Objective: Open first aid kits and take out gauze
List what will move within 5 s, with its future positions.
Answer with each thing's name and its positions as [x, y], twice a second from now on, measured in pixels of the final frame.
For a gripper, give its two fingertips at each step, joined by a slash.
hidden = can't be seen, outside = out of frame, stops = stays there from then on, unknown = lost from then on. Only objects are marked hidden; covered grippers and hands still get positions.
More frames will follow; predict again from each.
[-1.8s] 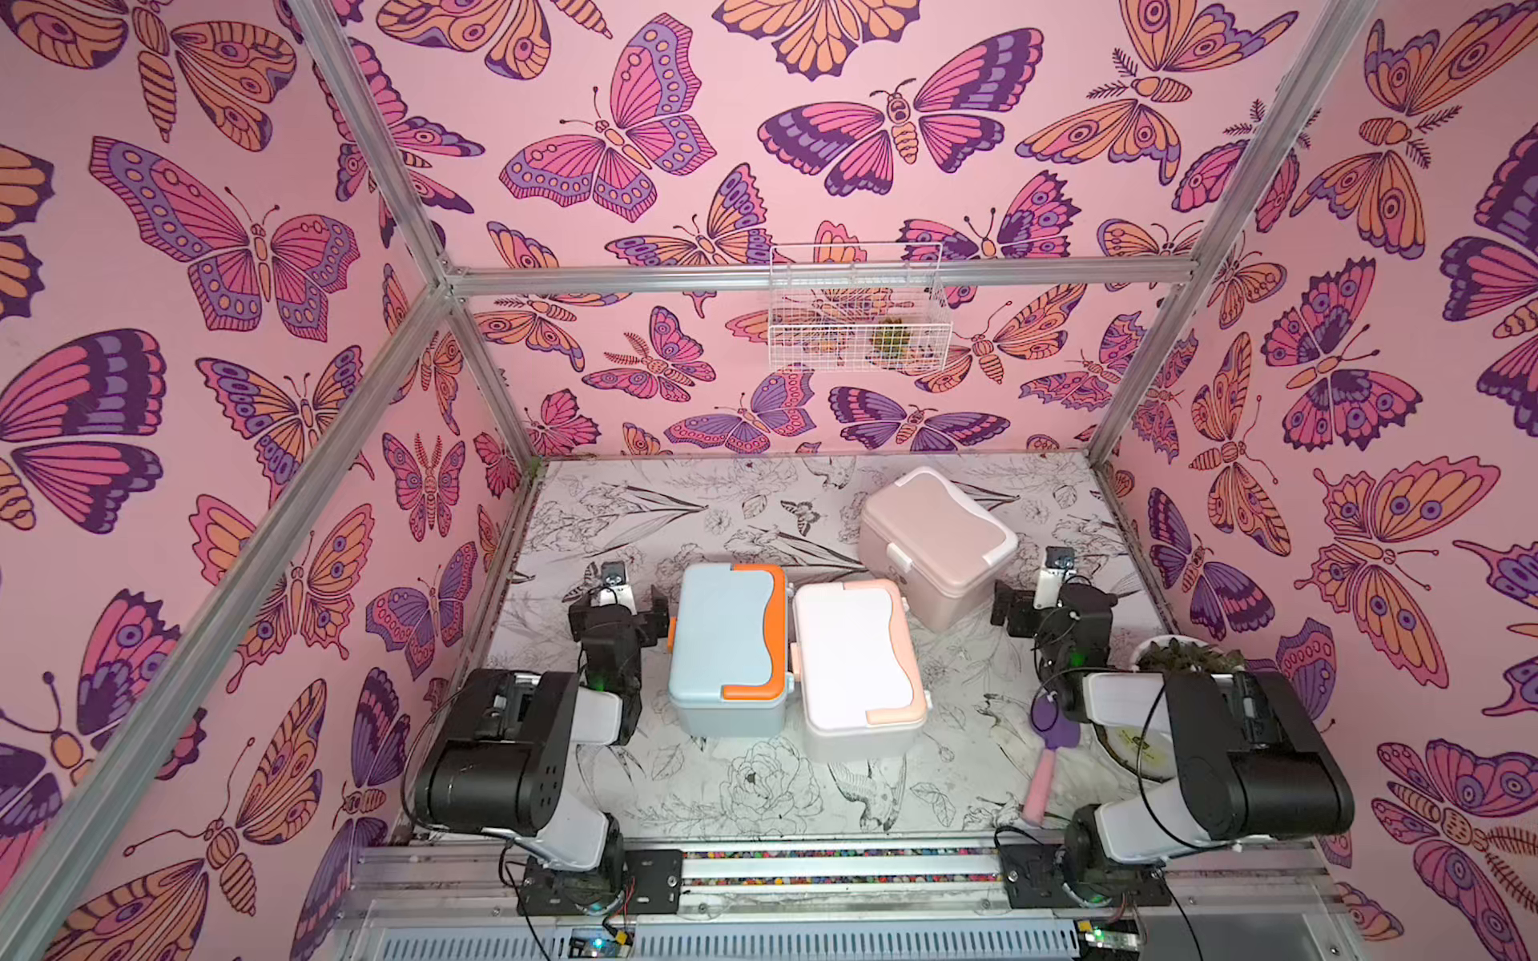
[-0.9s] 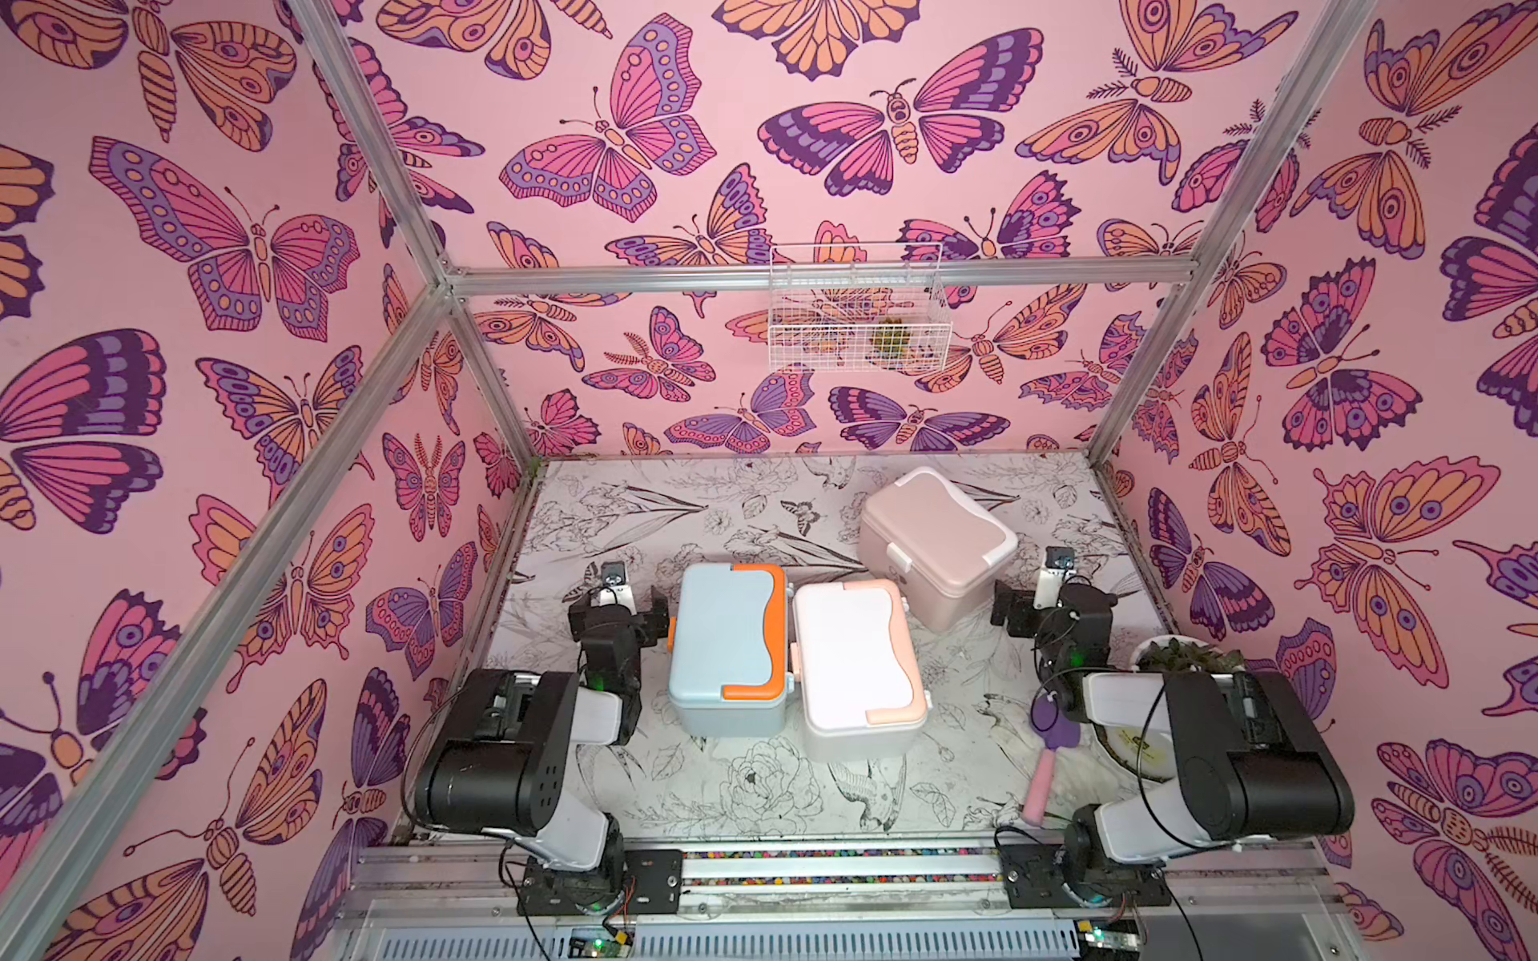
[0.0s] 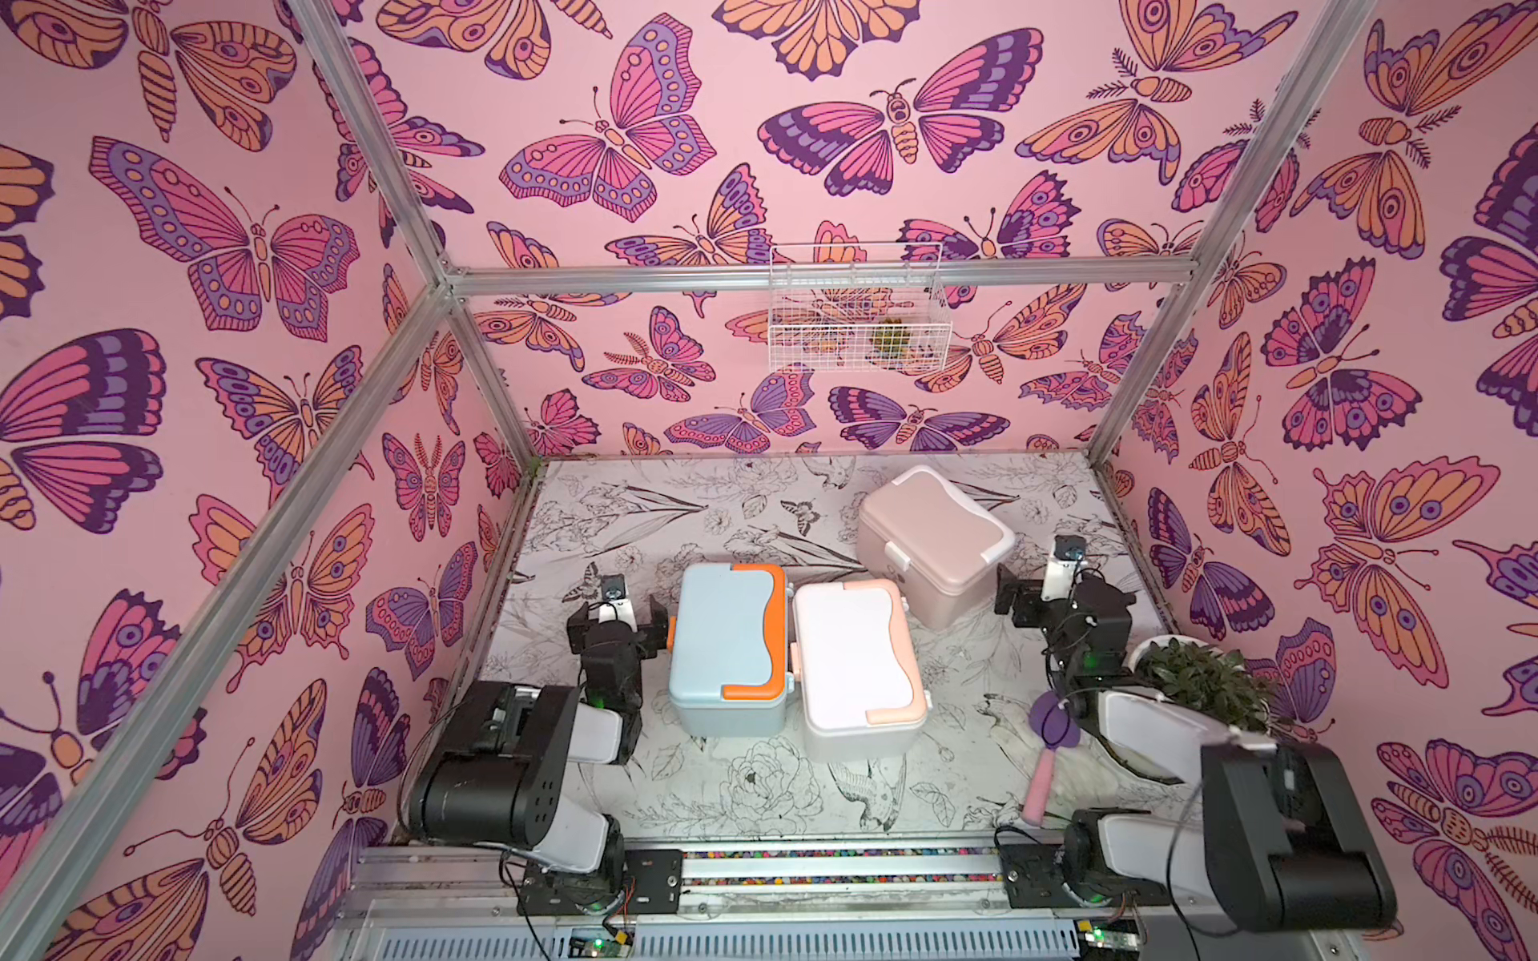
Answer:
blue first aid kit with orange handle: [731, 649] [731, 649] [731, 649] [731, 649] [734, 643] [738, 637] [767, 555] [769, 529] stops
white first aid kit with peach handle: [858, 668] [858, 668] [858, 668] [858, 668] [858, 668] [858, 668] [872, 665] [872, 665] [872, 665] [882, 664] [892, 663]
robot's left gripper: [589, 605]/[650, 599] [564, 569]/[633, 551] [642, 627]/[687, 600] [652, 715]/[697, 678] [682, 738]/[730, 703] [723, 706]/[767, 670] [757, 610]/[796, 573] [756, 601]/[792, 567] [811, 654]/[843, 624] [829, 661]/[841, 630] [828, 654]/[836, 626]
robot's right gripper: [1007, 569]/[1068, 571] [1010, 527]/[1065, 540] [968, 573]/[1000, 593] [929, 620]/[969, 632] [921, 633]/[964, 644] [918, 642]/[955, 651] [913, 648]/[951, 656] [924, 657]/[967, 664] [927, 669]/[966, 675] [882, 657]/[934, 644] [870, 646]/[911, 634]

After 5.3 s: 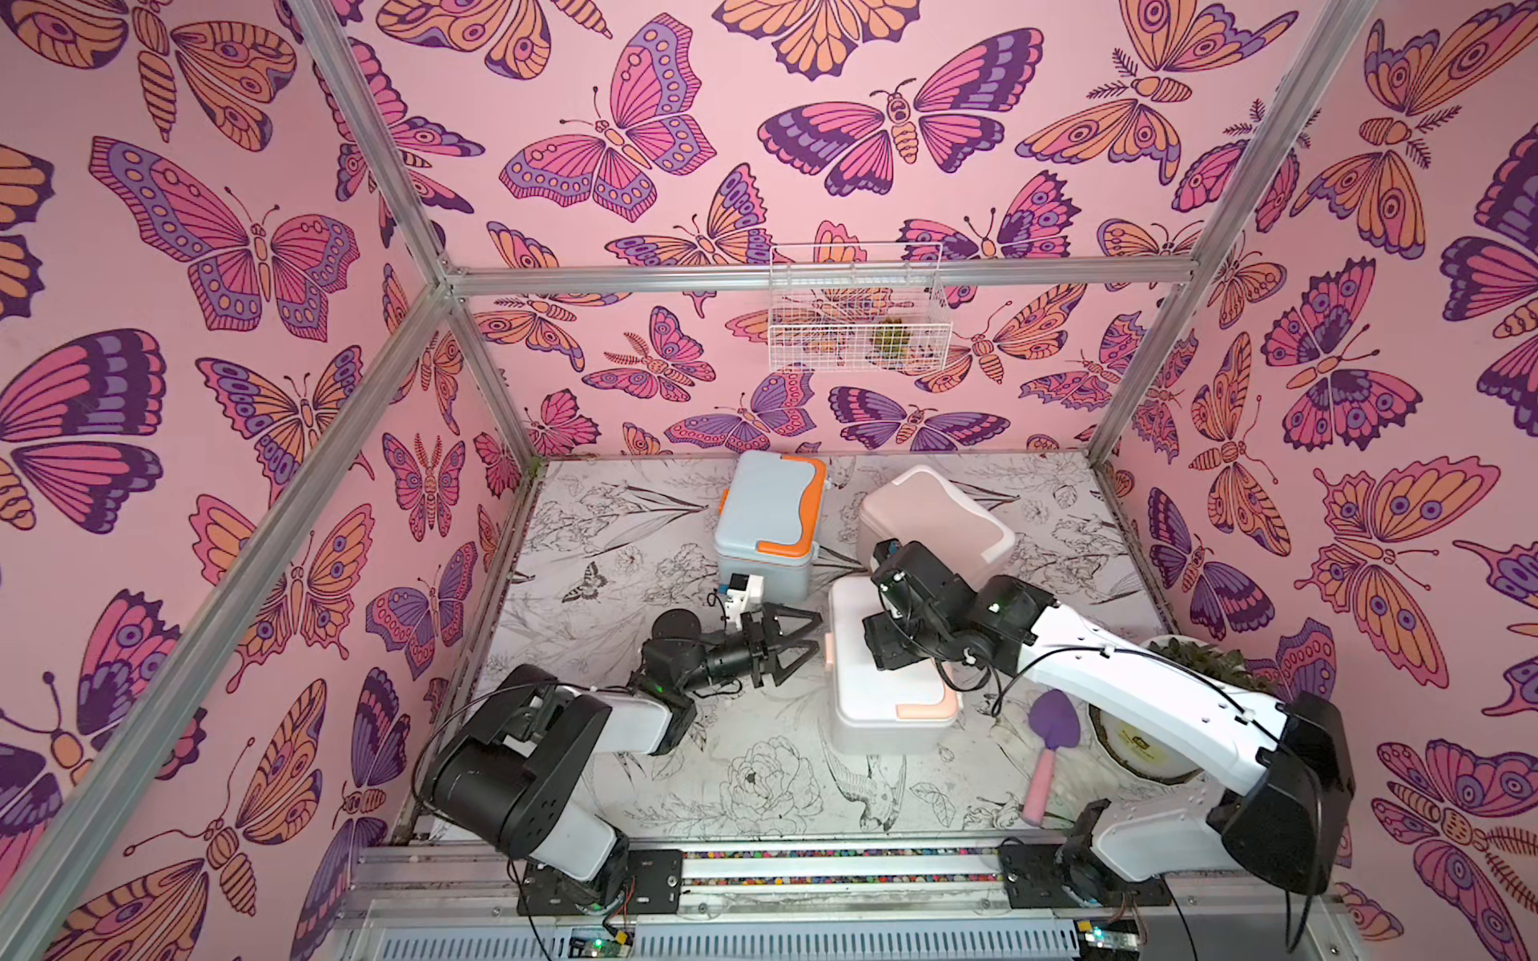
robot's left gripper: [817, 646]/[821, 620] [798, 655]/[809, 627] [827, 656]/[836, 629] [824, 654]/[832, 627] [806, 642]/[815, 619] [823, 662]/[834, 636] [826, 659]/[835, 632] [813, 649]/[815, 627] [781, 658]/[812, 643] [770, 688]/[822, 685] [791, 656]/[848, 655]
robot's right gripper: [867, 640]/[907, 629] [864, 638]/[904, 627] [853, 633]/[887, 624] [851, 632]/[884, 624] [849, 633]/[883, 624] [867, 650]/[894, 643] [856, 643]/[881, 636] [850, 637]/[877, 631] [873, 659]/[919, 647] [901, 662]/[952, 653] [899, 658]/[950, 651]

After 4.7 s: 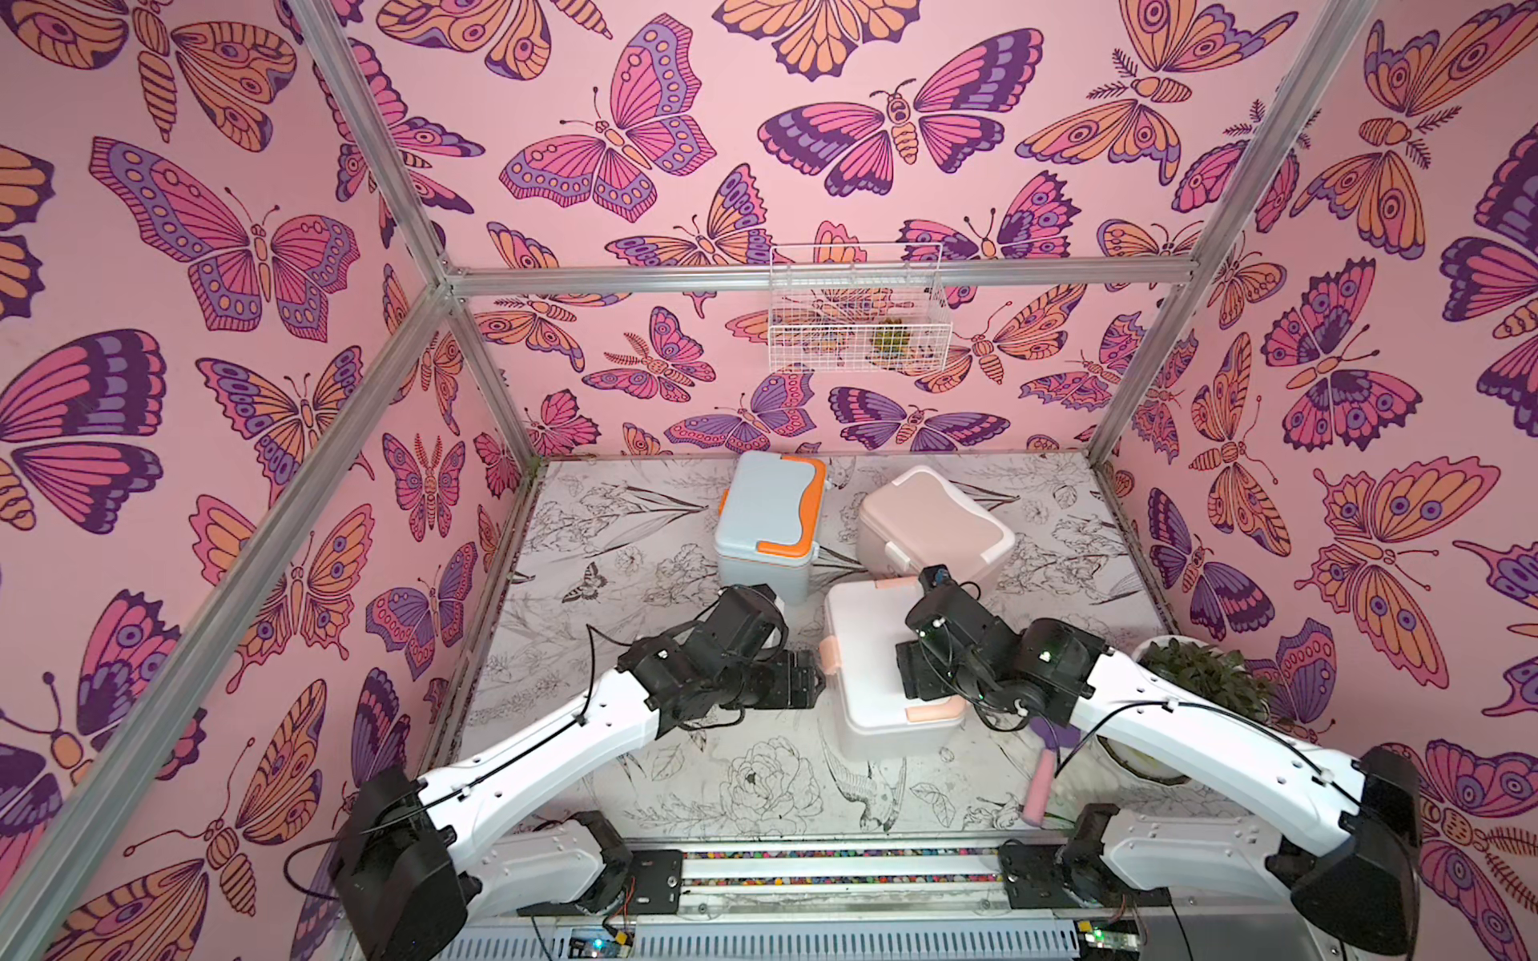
white first aid kit with peach handle: [889, 668] [890, 668] [891, 668] [892, 668] [886, 667] [880, 665] [871, 666] [864, 668] [851, 668] stops
robot's left gripper: [771, 683]/[824, 681] [794, 657]/[850, 657] [743, 689]/[796, 684] [765, 663]/[819, 654] [812, 667]/[857, 650] [820, 662]/[863, 643] [804, 656]/[849, 633] [801, 660]/[844, 633] [824, 638]/[859, 612] [777, 652]/[817, 624] [780, 659]/[821, 631]
robot's right gripper: [899, 661]/[950, 653] [898, 657]/[949, 649] [896, 654]/[947, 647] [915, 654]/[968, 649] [907, 654]/[947, 652] [897, 647]/[933, 646] [880, 646]/[916, 647] [868, 650]/[910, 654] [862, 667]/[911, 670] [881, 671]/[921, 671] [872, 666]/[903, 666]

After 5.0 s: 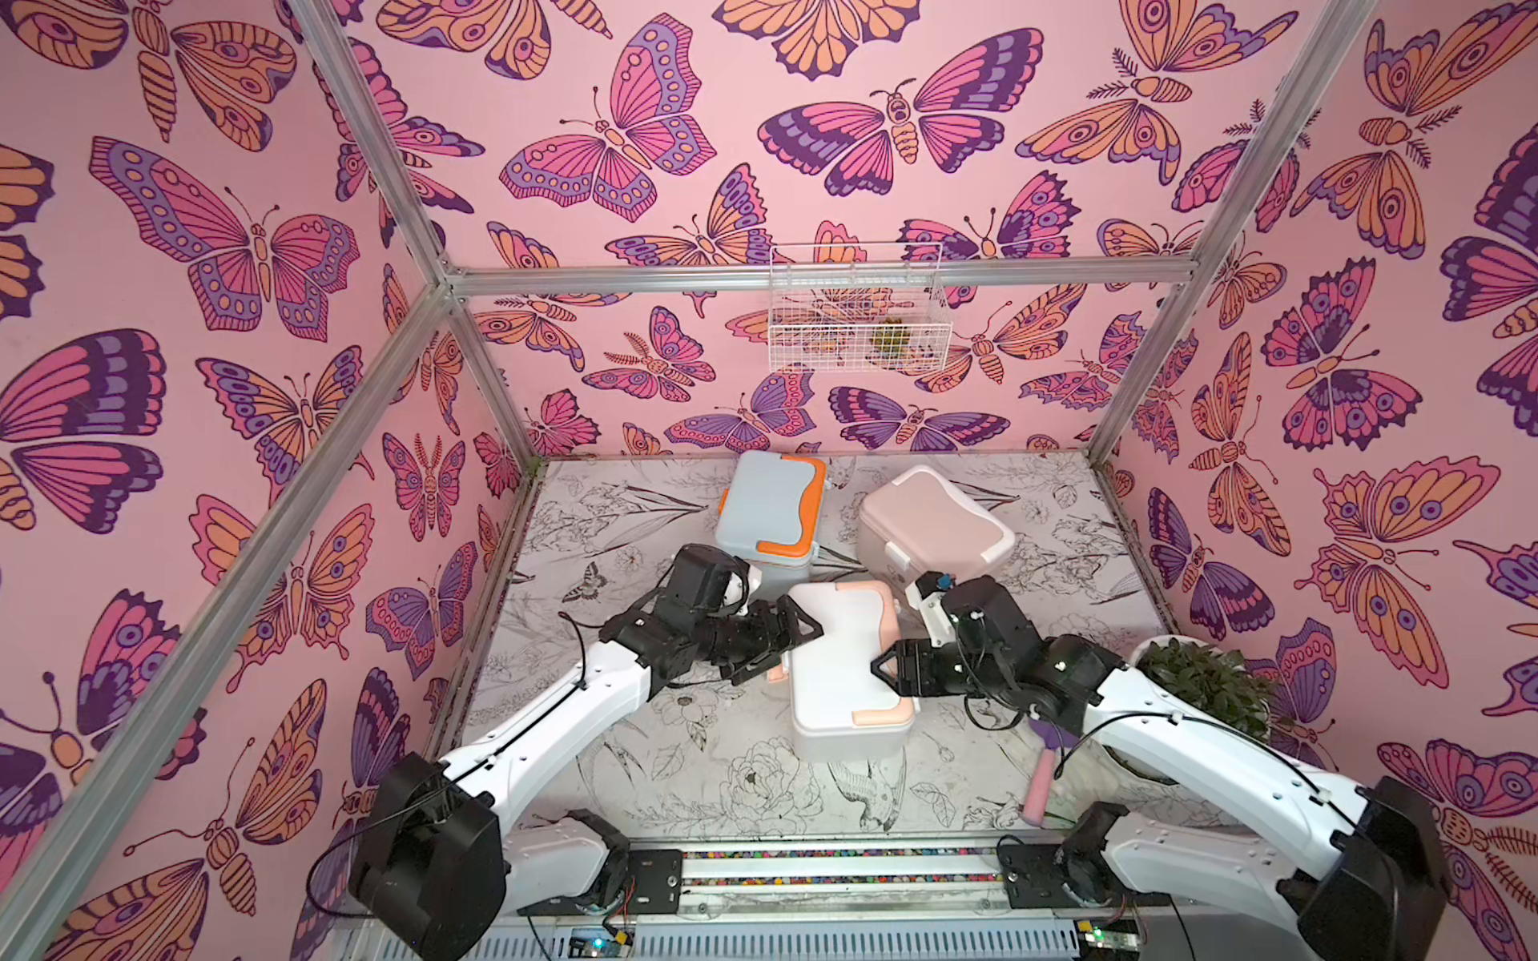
white first aid kit with peach handle: [848, 668] [848, 668] [848, 668] [848, 666] [848, 662] [851, 658] [866, 656] [878, 654] [876, 653] [884, 653] [896, 654]
robot's left gripper: [780, 659]/[821, 631] [777, 655]/[819, 629] [779, 660]/[822, 634] [784, 658]/[825, 631] [803, 648]/[837, 617] [844, 620]/[876, 591] [923, 596]/[969, 579] [942, 603]/[1000, 598] [919, 594]/[982, 594] [799, 610]/[862, 606] [779, 615]/[825, 604]
robot's right gripper: [872, 666]/[903, 666] [871, 665]/[902, 665] [868, 664]/[900, 665] [863, 665]/[898, 666] [857, 663]/[903, 665] [886, 652]/[937, 652] [982, 642]/[1042, 650] [1042, 661]/[1109, 680] [970, 650]/[1023, 648] [988, 653]/[1054, 661] [1005, 637]/[1072, 645]

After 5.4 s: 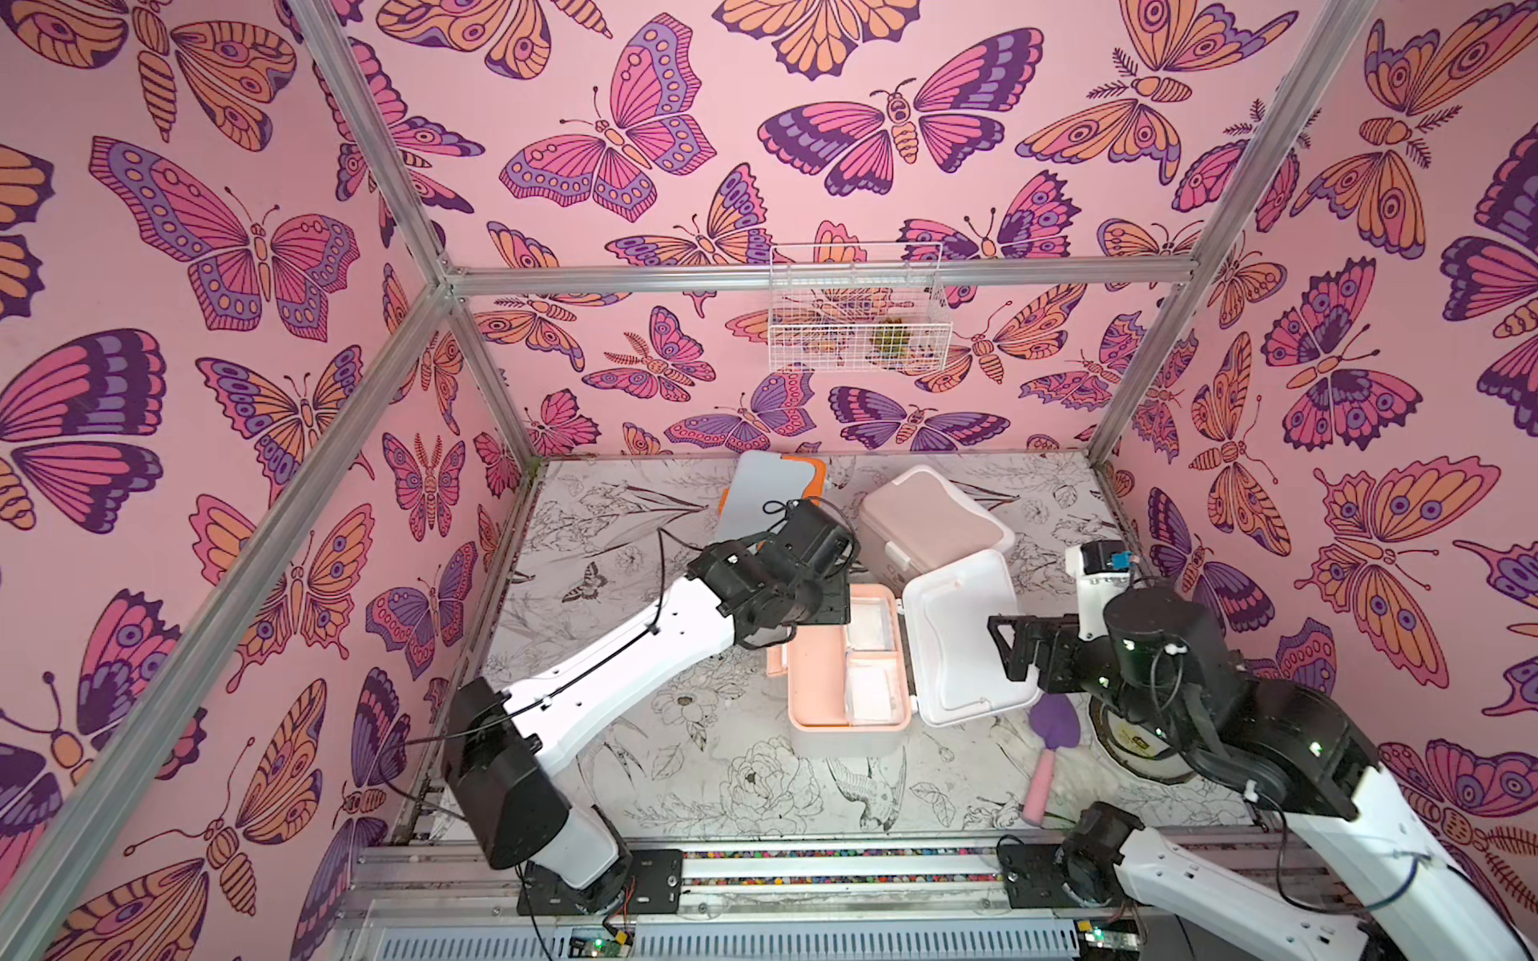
white gauze packet: [870, 625] [866, 625] [858, 625] [833, 608] [719, 577] [638, 567] [598, 555] [599, 557] [608, 562] stops
robot's left gripper: [800, 599]/[845, 598] [818, 602]/[853, 605] [836, 611]/[845, 612] [821, 593]/[823, 593] [703, 555]/[705, 555] [609, 550]/[611, 550] [575, 533]/[577, 532] [587, 548]/[588, 547] [593, 546]/[595, 545] [572, 537]/[620, 518] [684, 559]/[743, 557]
robot's right gripper: [992, 619]/[1062, 622] [958, 637]/[1026, 637] [950, 635]/[1016, 636] [953, 635]/[1020, 636] [948, 629]/[1013, 629] [921, 630]/[982, 625] [901, 632]/[958, 621] [888, 628]/[945, 617] [882, 622]/[937, 613] [880, 620]/[935, 612] [895, 615]/[955, 611]

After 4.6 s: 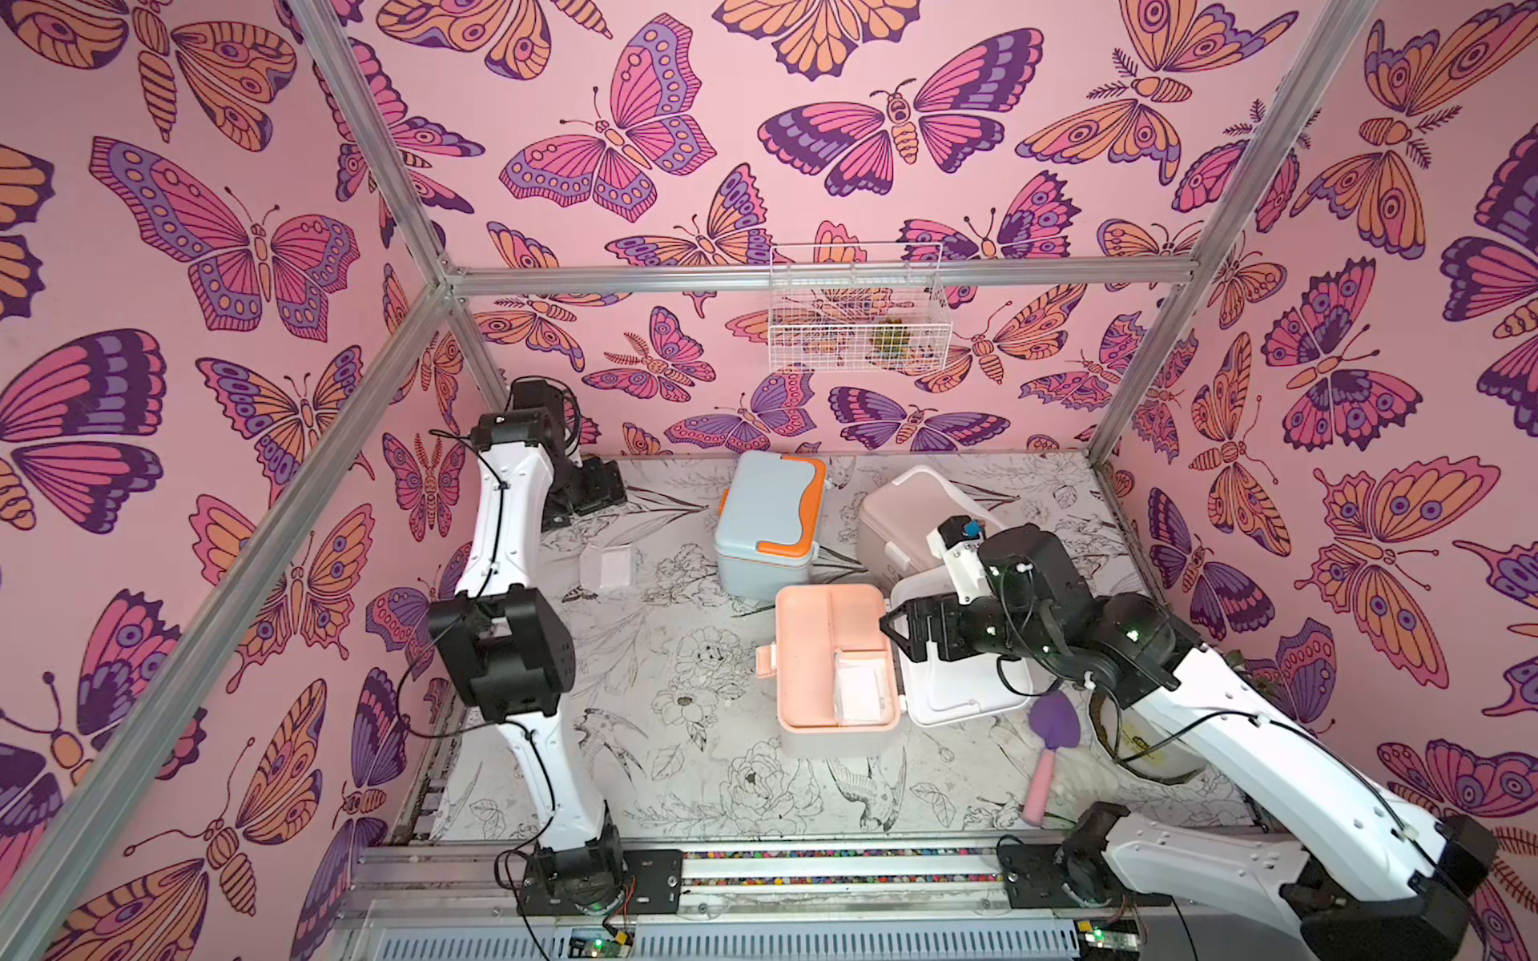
white gauze packet: [860, 690] [860, 690] [860, 690] [860, 690] [843, 679] [756, 644] [638, 635] [616, 640] stops
robot's left gripper: [574, 522]/[626, 503] [720, 598]/[778, 603] [805, 673]/[849, 682] [828, 675]/[839, 676] [831, 670]/[833, 671] [712, 606]/[714, 606] [607, 618]/[609, 617] [594, 611]/[596, 610] [591, 612]/[593, 611] [589, 616]/[591, 616] [563, 600]/[609, 588]
robot's right gripper: [881, 619]/[937, 611] [901, 615]/[961, 613] [906, 622]/[968, 624] [906, 622]/[968, 624] [907, 623]/[968, 626] [908, 622]/[969, 626] [900, 630]/[960, 632] [897, 633]/[957, 634] [895, 633]/[955, 634] [886, 635]/[945, 636] [877, 649]/[925, 645]

